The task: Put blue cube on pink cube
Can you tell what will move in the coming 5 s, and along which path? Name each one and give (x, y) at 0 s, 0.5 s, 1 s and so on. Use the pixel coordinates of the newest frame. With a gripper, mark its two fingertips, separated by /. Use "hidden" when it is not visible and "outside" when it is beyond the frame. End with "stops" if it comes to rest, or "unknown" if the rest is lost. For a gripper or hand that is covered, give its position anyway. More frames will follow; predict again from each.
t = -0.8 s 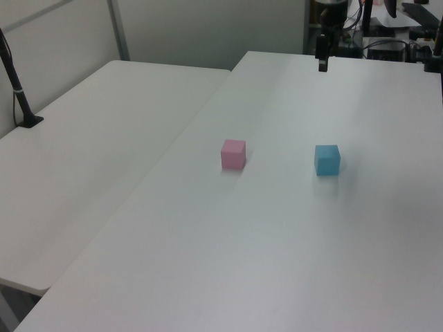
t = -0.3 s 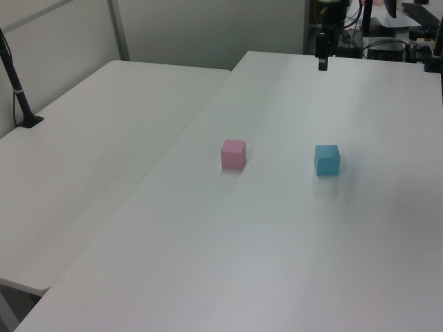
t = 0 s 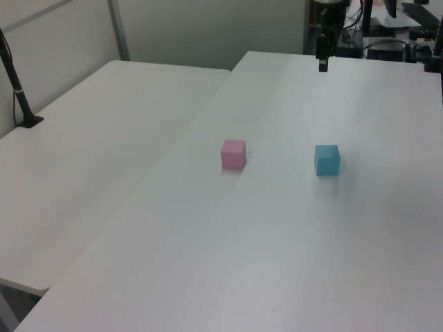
blue cube: (327, 160) (327, 160) (327, 160) (319, 148) (298, 122) (270, 113) (240, 122) (237, 136) stops
robot gripper: (323, 71)/(326, 57) (319, 118)/(317, 101) (329, 149)/(326, 132) (327, 156)/(323, 140) (304, 128)/(303, 114) (274, 119)/(277, 106) (241, 128)/(248, 116) (238, 141)/(246, 129) (237, 143)/(245, 130) (239, 132)/(254, 114) (302, 84)/(315, 69)

